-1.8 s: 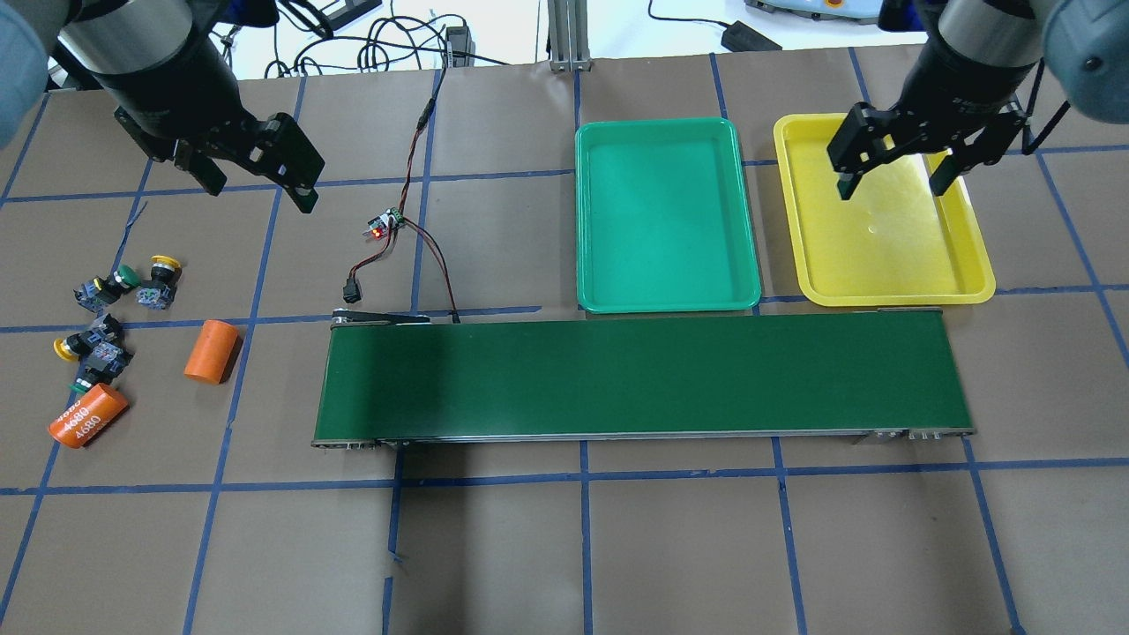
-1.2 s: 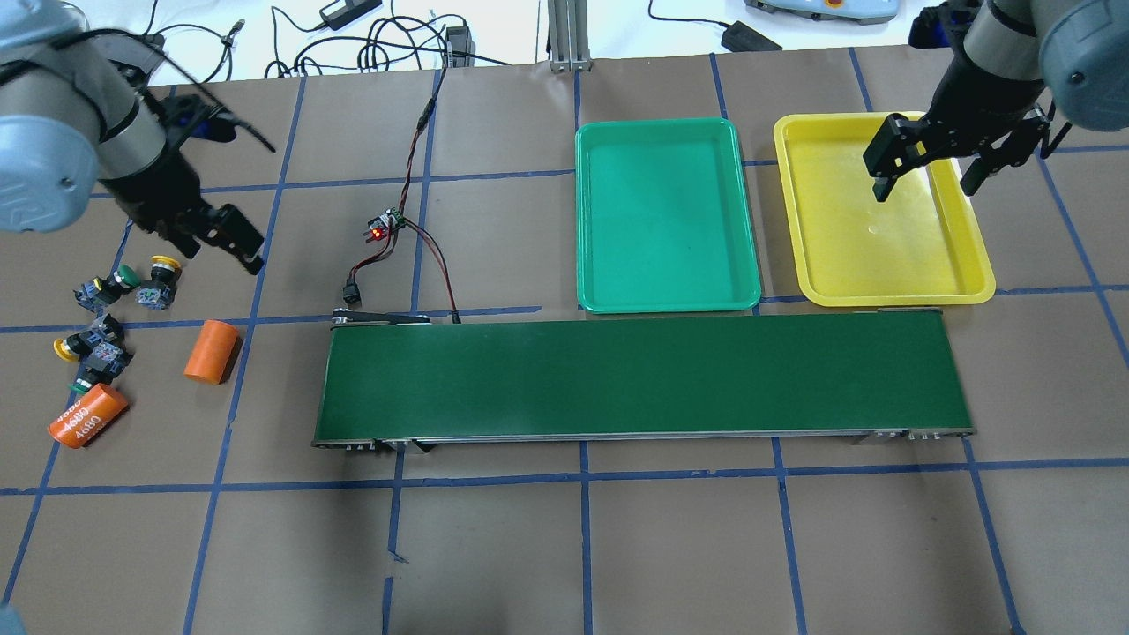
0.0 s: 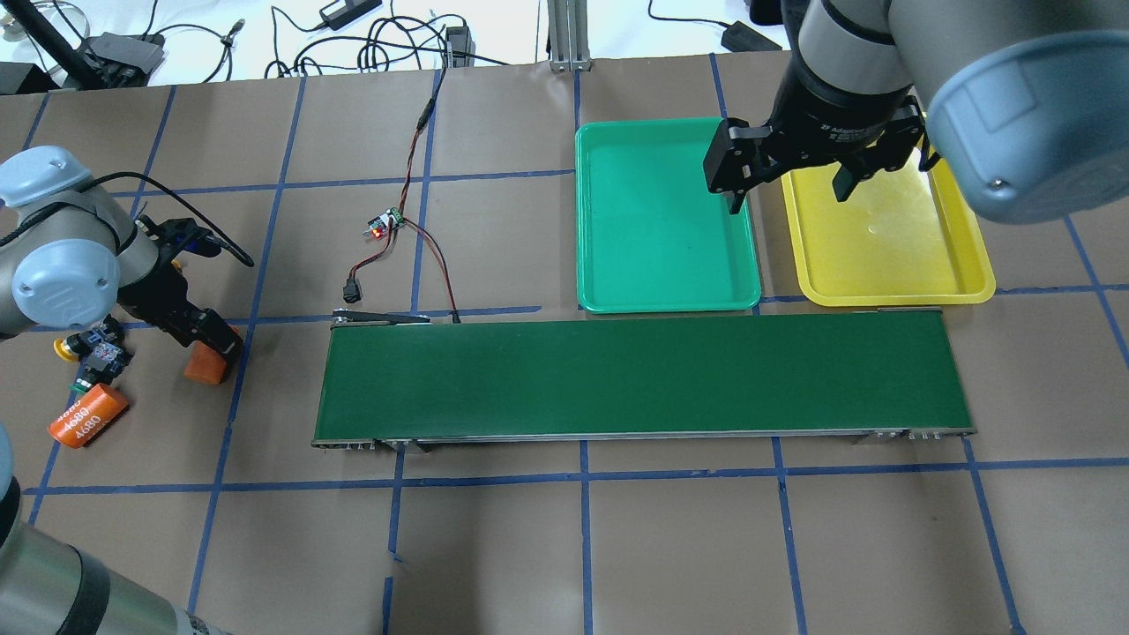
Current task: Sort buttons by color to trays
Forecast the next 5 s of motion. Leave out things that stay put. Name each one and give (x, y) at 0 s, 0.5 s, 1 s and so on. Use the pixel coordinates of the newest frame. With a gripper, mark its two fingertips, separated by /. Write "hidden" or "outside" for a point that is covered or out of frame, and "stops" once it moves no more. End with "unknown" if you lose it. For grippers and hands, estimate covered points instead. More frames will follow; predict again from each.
plain orange cylinder: (210, 353) (266, 332) (321, 314) (365, 342) (405, 367) (423, 376) (441, 382) (453, 381) (466, 379) (480, 379) (494, 379)
orange cylinder labeled 4680: (86, 416) (86, 416) (86, 416) (86, 416) (86, 416) (86, 416) (86, 416) (86, 416) (88, 418) (108, 378) (204, 348)
robot's left gripper: (193, 345)/(235, 360) (223, 335)/(246, 347) (318, 306)/(336, 331) (370, 340)/(385, 368) (337, 320)/(367, 368) (171, 308)/(211, 344) (47, 379)/(91, 399) (43, 414)/(84, 431) (73, 421)/(107, 437) (87, 397)/(107, 411) (216, 311)/(230, 336)
robot's right gripper: (736, 204)/(834, 193) (730, 206)/(827, 196) (733, 205)/(830, 196) (734, 206)/(831, 196) (730, 212)/(827, 202) (728, 222)/(824, 213) (728, 223)/(824, 214) (728, 224)/(824, 214) (728, 224)/(824, 214) (728, 231)/(822, 221) (727, 235)/(821, 225)

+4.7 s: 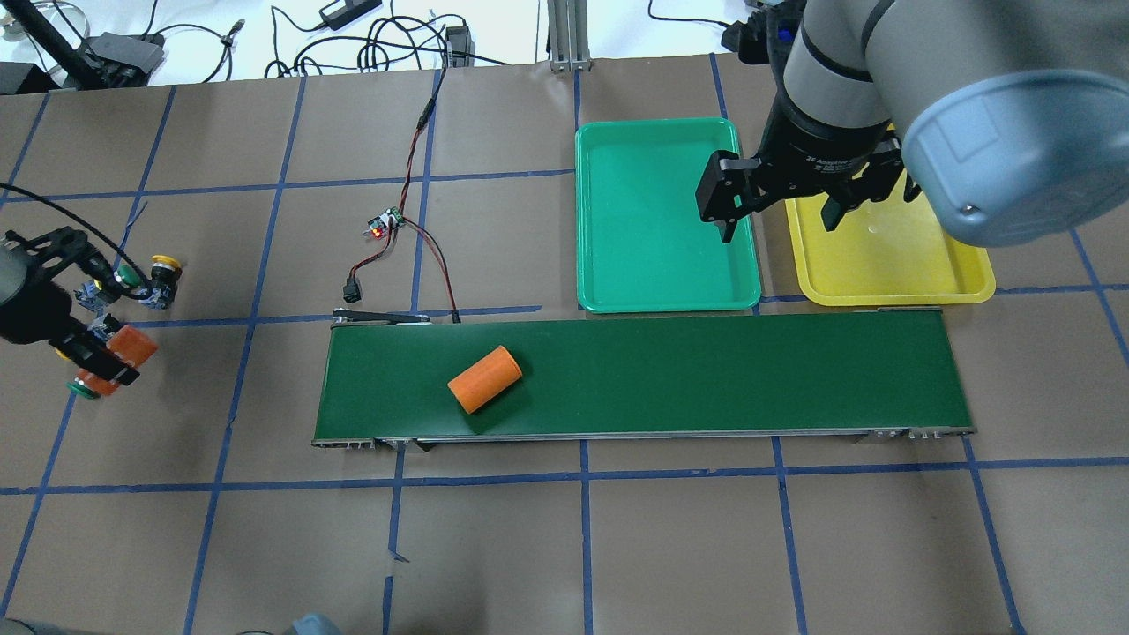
plain orange cylinder: (485, 379) (499, 379) (512, 379) (526, 379) (539, 378) (547, 372) (555, 365) (573, 370) (587, 369) (602, 369) (616, 369)
orange cylinder labeled 4680: (116, 360) (250, 342) (378, 327) (430, 361) (469, 388) (470, 375) (471, 362) (494, 371) (514, 378) (527, 377) (539, 373)
yellow push button: (159, 282) hidden hidden hidden (159, 282) (159, 282) (159, 282) (166, 284) (245, 311) (310, 336) (366, 358)
robot's left gripper: (114, 367)/(133, 384) (274, 302)/(288, 330) (365, 319)/(385, 350) (330, 310)/(370, 355) (175, 278)/(222, 305) (126, 251)/(172, 269) (151, 267)/(194, 280) (172, 281)/(192, 286) (238, 294)/(257, 298) (344, 355)/(366, 362) (359, 342)/(407, 358)
robot's right gripper: (727, 233)/(822, 224) (727, 235)/(821, 225) (728, 234)/(822, 224) (727, 235)/(821, 225) (727, 237)/(821, 227) (726, 237)/(820, 227) (726, 237)/(820, 226) (731, 234)/(826, 223) (740, 214)/(838, 204) (742, 213)/(840, 203) (734, 219)/(830, 210)

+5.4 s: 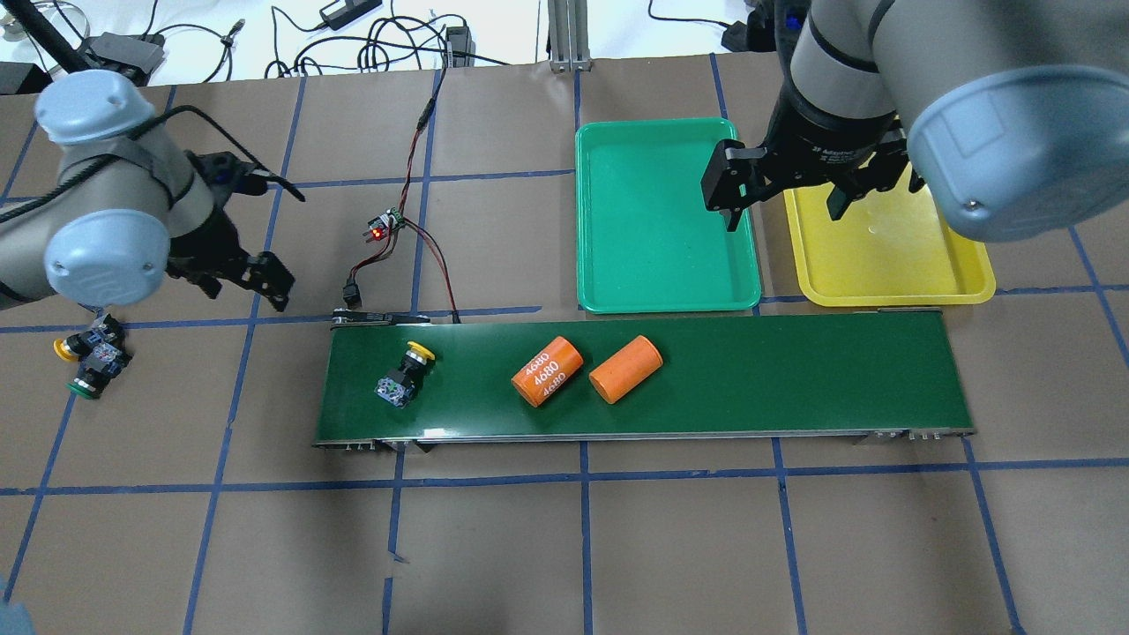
plain orange cylinder: (626, 369) (640, 367) (654, 367) (670, 365) (684, 365) (700, 365) (715, 365) (731, 365) (747, 363) (763, 363) (779, 363)
orange cylinder labeled 4680: (547, 370) (560, 369) (574, 369) (589, 367) (605, 367) (619, 367) (635, 367) (651, 366) (666, 365) (682, 365) (696, 365)
yellow push button: (406, 374) (419, 373) (433, 372) (448, 372) (462, 372) (477, 372) (493, 372) (508, 372) (523, 370) (539, 370) (553, 370)
green push button: hidden (106, 288) (106, 288) (108, 289) (187, 294) (299, 341) (375, 368) (403, 369) (418, 369) (433, 369) (447, 369)
robot's left gripper: (215, 294)/(277, 306) (89, 268)/(139, 286) (82, 273)/(123, 296) (99, 280)/(122, 298) (173, 281)/(191, 288) (301, 345)/(323, 347) (354, 357)/(394, 360) (195, 288)/(259, 297) (83, 276)/(139, 287) (58, 315)/(115, 314) (51, 328)/(108, 327)
robot's right gripper: (732, 222)/(827, 212) (730, 218)/(821, 208) (723, 217)/(812, 208) (730, 211)/(821, 201) (758, 226)/(852, 215) (897, 219)/(990, 199) (980, 226)/(1066, 203) (958, 293)/(1032, 258) (921, 360)/(969, 305) (897, 373)/(919, 305) (895, 375)/(915, 308)

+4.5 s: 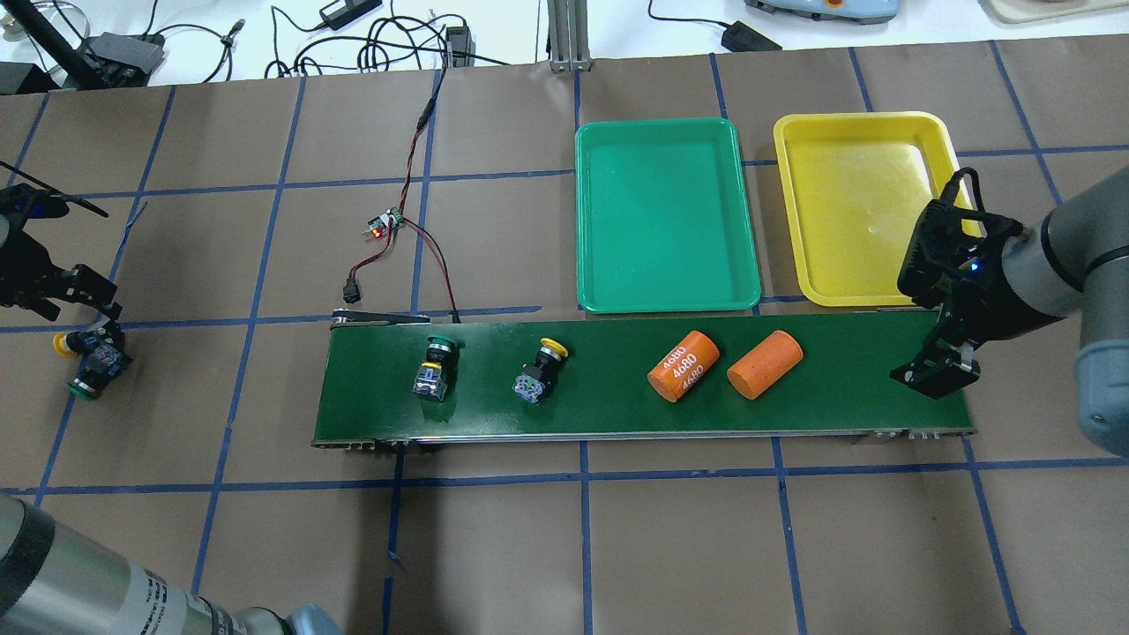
plain orange cylinder: (764, 363) (780, 363) (795, 362) (810, 362) (825, 362) (839, 360) (854, 360) (868, 360) hidden hidden (913, 357)
orange cylinder labeled 4680: (683, 365) (697, 365) (713, 365) (729, 364) (744, 363) (760, 363) (774, 363) (788, 363) (803, 362) hidden hidden
yellow push button: (540, 370) (554, 370) (569, 369) (584, 369) (599, 369) (614, 369) (629, 369) (643, 367) (658, 367) (671, 367) (689, 364)
green push button: (434, 369) (448, 369) (463, 367) (479, 367) (493, 367) (508, 366) (522, 365) (537, 365) (551, 365) (564, 363) (578, 363)
yellow push button: (86, 339) (86, 339) (81, 339) (74, 330) (118, 305) (278, 317) (349, 339) (347, 348) (355, 349) (368, 349) (382, 349)
robot's left gripper: (59, 317)/(117, 316) (49, 328)/(106, 327) (52, 340)/(107, 337) (55, 342)/(105, 338) (68, 311)/(118, 308) (259, 317)/(314, 316) (345, 355)/(399, 357) (233, 324)/(297, 319) (128, 299)/(191, 296) (45, 317)/(100, 322) (79, 361)/(123, 371)
robot's right gripper: (897, 373)/(919, 305) (894, 375)/(915, 308) (882, 372)/(919, 318) (868, 355)/(924, 321) (838, 348)/(902, 327) (783, 346)/(853, 335) (796, 347)/(873, 344) (770, 355)/(846, 352) (705, 360)/(778, 356) (676, 358)/(747, 359) (664, 358)/(732, 360)

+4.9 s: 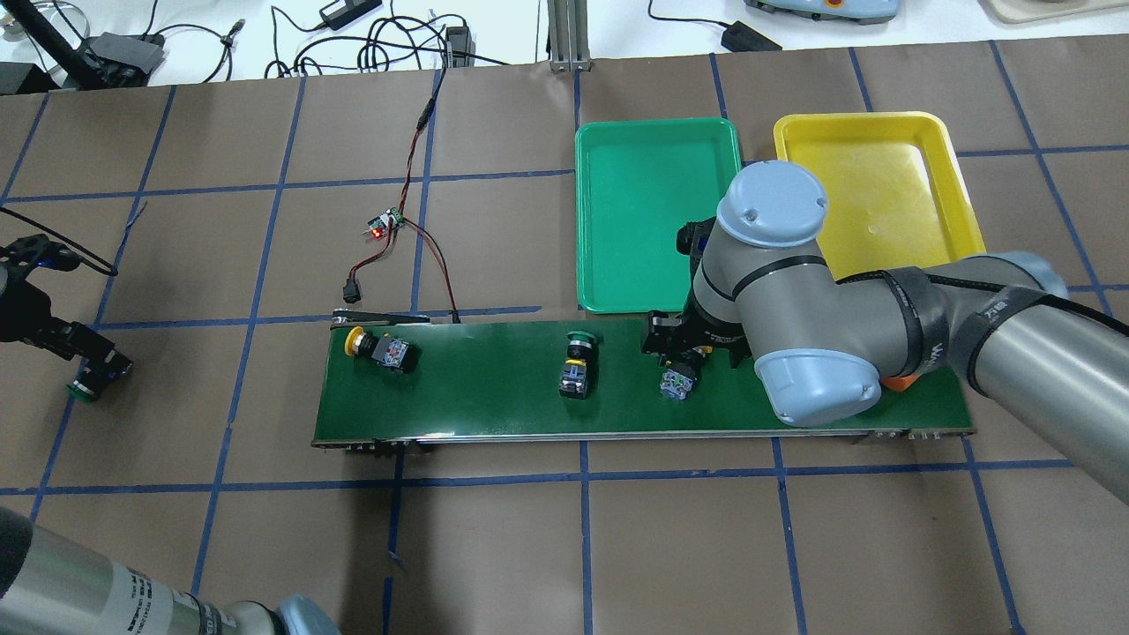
plain orange cylinder: (912, 358) (921, 352) (929, 345) (935, 338) (947, 334) (990, 346) (1045, 354) hidden (1073, 317) hidden (1069, 319)
orange cylinder labeled 4680: hidden hidden (859, 355) (862, 351) (873, 348) (890, 348) (906, 349) (924, 352) hidden (960, 349) (1010, 381)
yellow push button: (684, 369) (731, 324) (777, 280) (848, 218) (872, 204) hidden hidden (891, 205) stops
green push button: (577, 363) (590, 363) (604, 363) (618, 363) (633, 362) (647, 362) (661, 362) (675, 362) (690, 362) (696, 325) (684, 215)
yellow push button: (381, 349) (394, 349) (407, 348) (418, 347) (431, 347) (446, 347) (462, 347) (476, 347) (489, 347) (502, 347) (516, 346)
green push button: (99, 370) (139, 356) (180, 342) (279, 336) (349, 350) (373, 358) (388, 358) (402, 357) (415, 356) (428, 356) (442, 356)
robot's left gripper: (75, 356)/(119, 367) (95, 360)/(125, 377) (148, 340)/(167, 352) (285, 315)/(311, 324) (364, 346)/(390, 350) (323, 330)/(374, 334) (285, 283)/(355, 289) (251, 235)/(331, 247) (229, 226)/(312, 236) (228, 224)/(312, 233) (229, 210)/(312, 218)
robot's right gripper: (664, 357)/(732, 360) (685, 359)/(719, 360) (727, 300)/(757, 299) (832, 207)/(859, 203) (871, 181)/(905, 176) (818, 202)/(886, 192) (739, 289)/(811, 286) (670, 347)/(741, 346) (664, 367)/(725, 366) (683, 336)/(706, 335) (672, 201)/(695, 200)

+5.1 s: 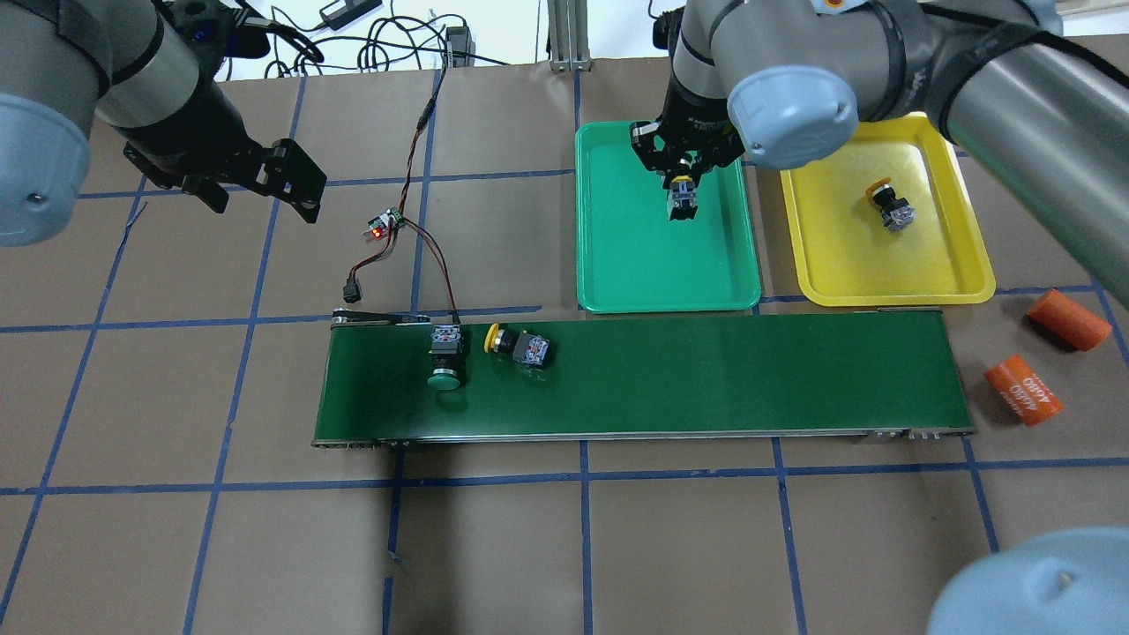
orange cylinder labeled 4680: (1023, 390) (1067, 368) (1085, 355) (1085, 355) (1085, 355) hidden hidden hidden hidden hidden hidden
green push button: (681, 190) (680, 178) (665, 215) stops
yellow push button: (519, 346) (534, 346) (548, 346) (562, 344) (578, 344) (592, 344) (606, 344) (620, 344) (634, 344) (648, 345) (654, 353)
green push button: (444, 356) (459, 356) (474, 356) (489, 356) (504, 356) (518, 356) (532, 355) (546, 355) (561, 355) (575, 355) (590, 355)
robot's left gripper: (229, 209)/(312, 217) (228, 208)/(311, 216) (225, 211)/(310, 217) (230, 223)/(314, 228) (236, 233)/(319, 237) (256, 244)/(337, 250) (242, 241)/(325, 246) (228, 228)/(316, 228) (242, 229)/(330, 230) stops
robot's right gripper: (669, 184)/(693, 183) (665, 152)/(705, 151) (659, 160)/(731, 158) (712, 230)/(785, 227) (758, 348)/(828, 341) (761, 393)/(818, 359) (787, 401)/(806, 338) (794, 407)/(799, 344) (749, 396)/(748, 333) (697, 397)/(692, 334) (687, 388)/(683, 344)

